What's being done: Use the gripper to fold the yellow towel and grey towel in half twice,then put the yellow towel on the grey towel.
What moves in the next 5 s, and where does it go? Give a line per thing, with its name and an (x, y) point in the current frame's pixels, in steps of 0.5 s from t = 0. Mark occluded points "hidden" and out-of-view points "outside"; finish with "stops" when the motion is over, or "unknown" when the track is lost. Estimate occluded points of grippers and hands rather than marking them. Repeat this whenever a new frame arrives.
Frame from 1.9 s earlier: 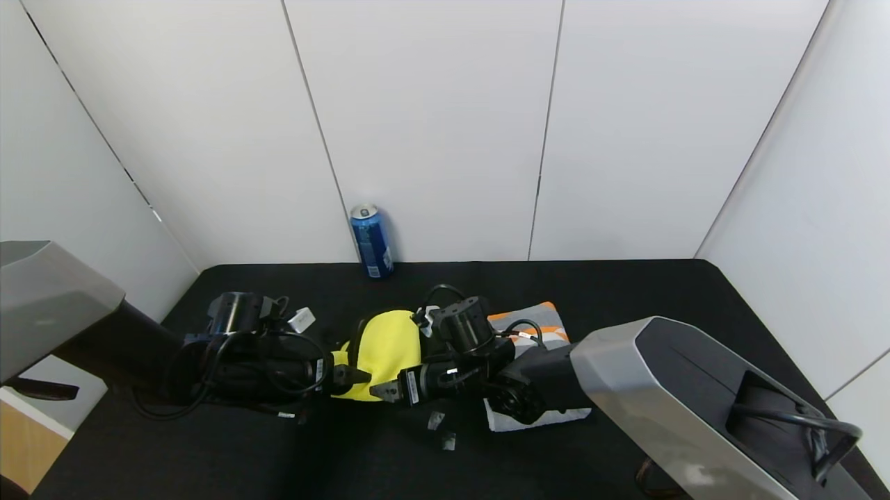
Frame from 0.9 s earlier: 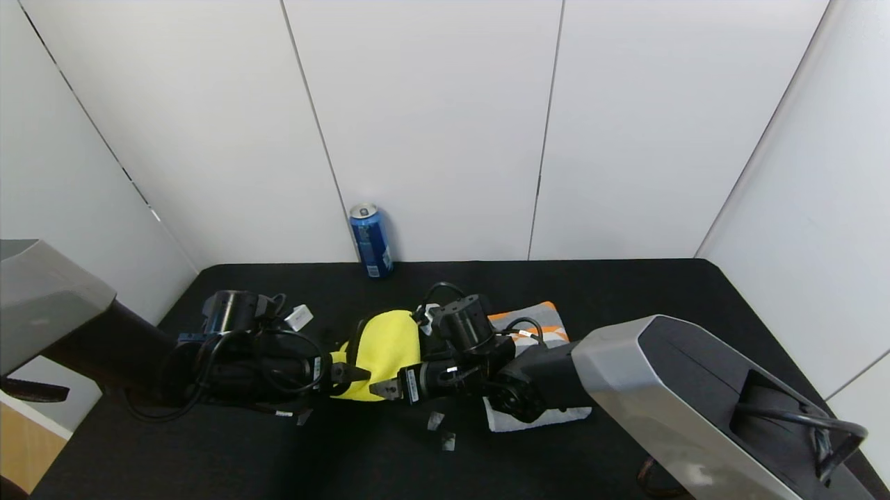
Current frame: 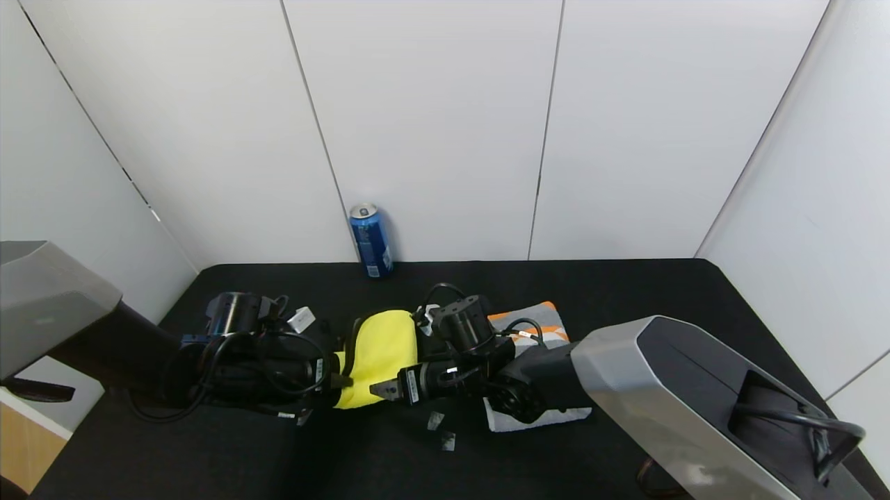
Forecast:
yellow towel: (375, 358) (375, 358) (374, 360) (373, 358) (374, 340) (413, 329) (473, 328) (509, 332) (522, 337) (522, 342) (523, 348)
robot's left gripper: (340, 385) (340, 386) (340, 386) (337, 381) (343, 362) (383, 356) (443, 370) (493, 377) (511, 376) (511, 376) (497, 371)
robot's right gripper: (406, 380) (403, 380) (402, 382) (401, 376) (414, 352) (467, 342) (539, 333) (569, 332) (574, 332) (568, 348) (562, 364)

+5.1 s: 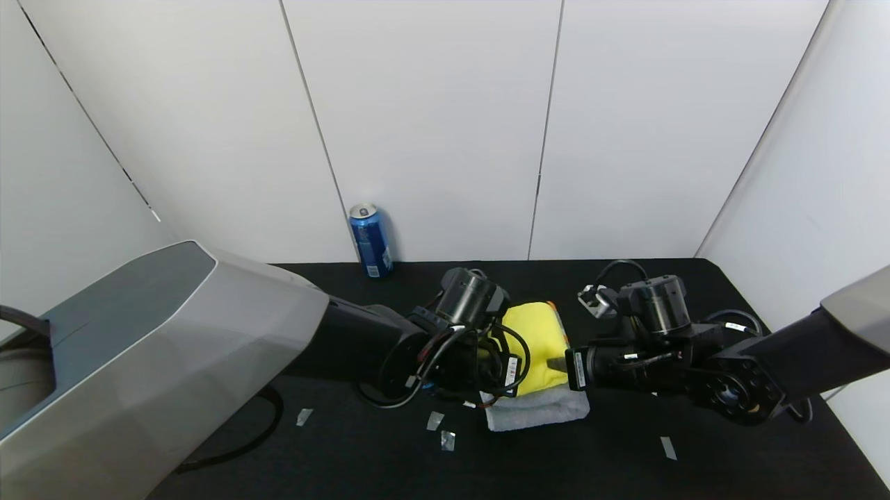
robot's left gripper: (496, 372) (492, 374) (489, 371) (477, 370) (454, 375) (410, 387) (346, 411) (263, 443) (145, 472) outside outside
robot's right gripper: (562, 366) (563, 369) (571, 362) (581, 358) (603, 364) (635, 377) (688, 394) (772, 419) outside outside outside

